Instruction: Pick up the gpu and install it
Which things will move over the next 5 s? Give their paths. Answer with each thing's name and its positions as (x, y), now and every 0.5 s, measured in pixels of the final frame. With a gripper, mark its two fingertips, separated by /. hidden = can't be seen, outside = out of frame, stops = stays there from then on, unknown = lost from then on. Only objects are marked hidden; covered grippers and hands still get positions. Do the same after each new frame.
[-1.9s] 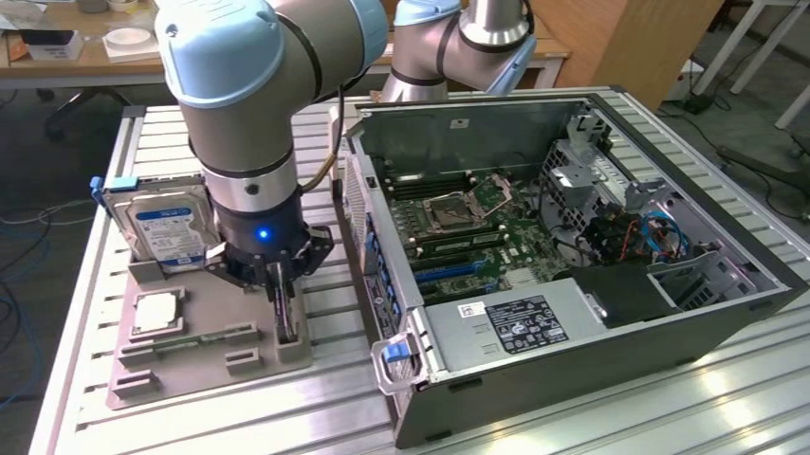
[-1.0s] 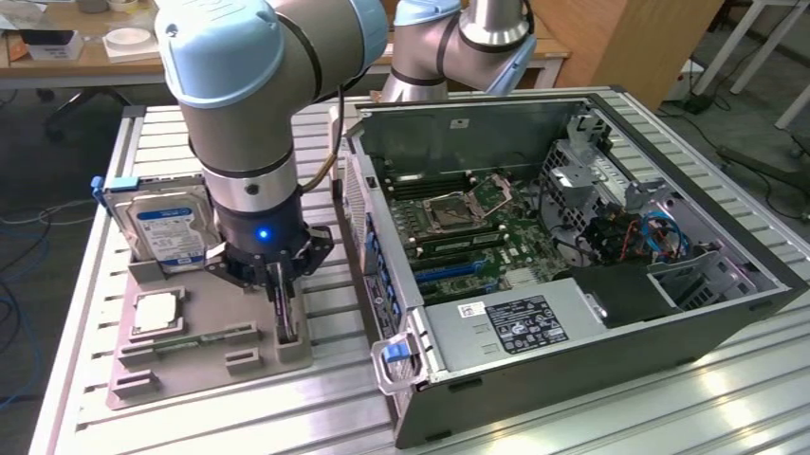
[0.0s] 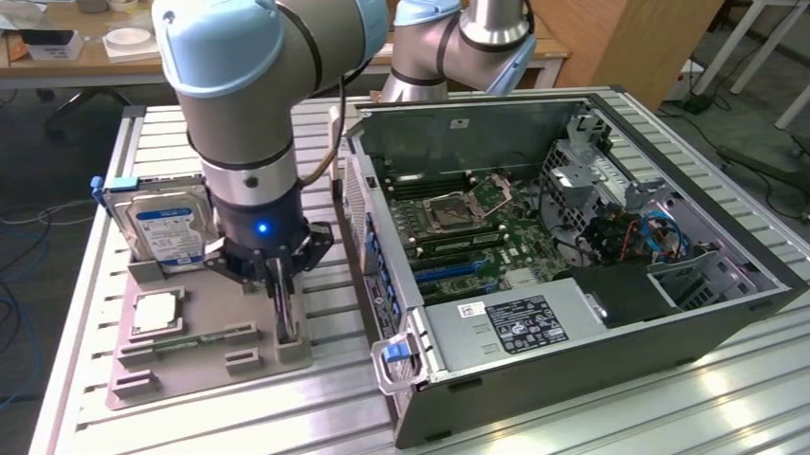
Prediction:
green graphics card with black fan: (281, 287) (279, 275) (277, 265) (275, 256) (274, 248) (272, 240) (270, 230) (269, 222) (268, 214) (267, 207) (265, 198)
gripper: (289, 290)/(274, 293) (287, 280)/(272, 283) (286, 269)/(270, 272) (284, 261)/(268, 264) (283, 254)/(267, 257) (282, 245)/(265, 248) (280, 236)/(263, 239) (279, 226)/(261, 229) (277, 218)/(259, 221) (276, 210)/(258, 213) (274, 200)/(256, 203)

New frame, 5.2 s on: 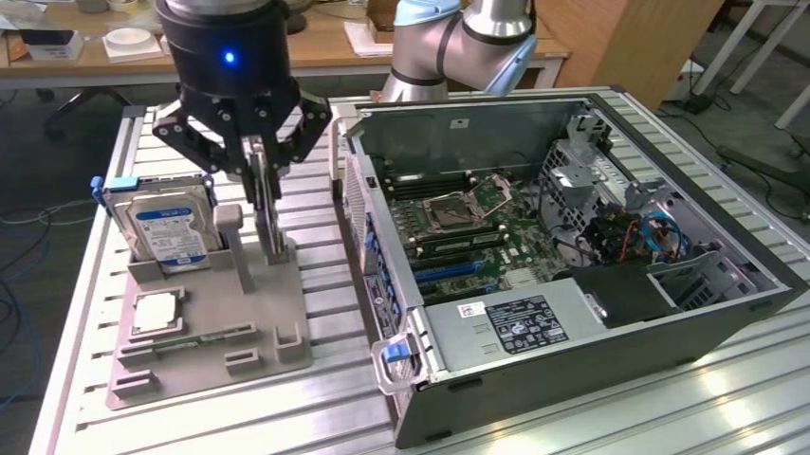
green graphics card with black fan: (265, 195) (262, 185) (259, 176) (259, 173) (259, 170) (261, 168) (272, 167) (283, 166) (295, 165) (306, 164) (318, 163)
gripper: (274, 196)/(255, 198) (272, 183)/(252, 186) (270, 175)/(250, 177) (270, 170)/(249, 173) (270, 171)/(250, 173) (272, 171)/(252, 172) (285, 170)/(265, 171) (296, 169)/(276, 170) (306, 168)/(286, 169) (317, 167)/(298, 168) (327, 167)/(308, 168)

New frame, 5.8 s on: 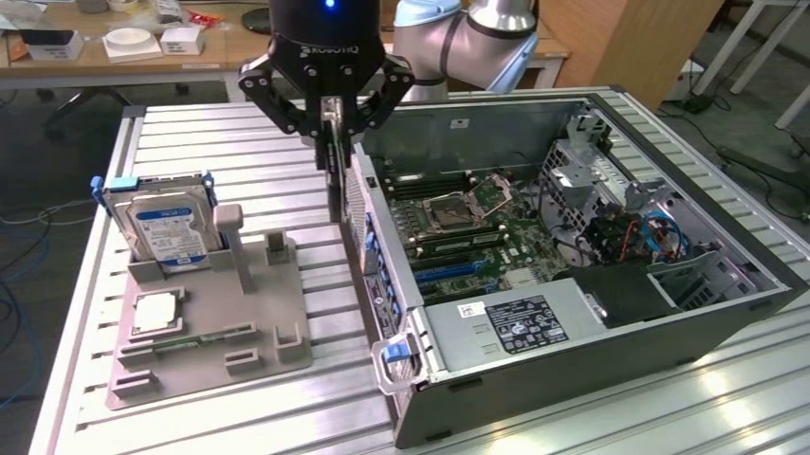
green graphics card with black fan: (337, 162) (347, 161) (357, 160) (368, 159) (379, 158) (389, 158) (397, 157) (404, 156) (413, 155) (424, 155) (439, 154)
gripper: (343, 166)/(325, 167) (353, 165)/(334, 166) (364, 164)/(346, 165) (371, 163)/(353, 165) (382, 161)/(364, 162) (389, 158)/(371, 160) (399, 156)/(382, 158) (404, 155)/(387, 157) (411, 154)/(394, 156) (423, 153)/(406, 155) (435, 153)/(419, 155)

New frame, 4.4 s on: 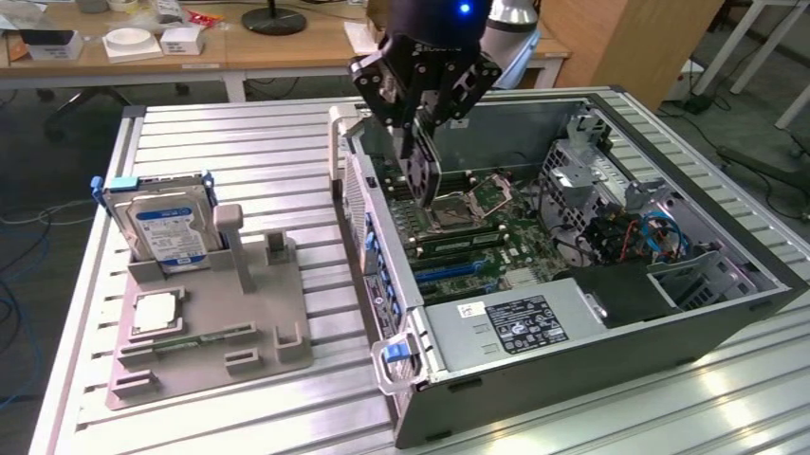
green graphics card with black fan: (421, 155) (436, 155) (450, 154) (464, 153) (474, 152) (484, 151) (495, 150) (507, 149) (520, 148) (532, 147) (546, 147)
gripper: (420, 153)/(404, 156) (433, 153)/(417, 155) (452, 153)/(436, 155) (462, 154)/(447, 156) (471, 153)/(456, 156) (480, 153)/(465, 155) (493, 152)/(478, 154) (505, 151)/(490, 153) (518, 149)/(504, 151) (532, 148)/(518, 150) (545, 147)/(532, 149)

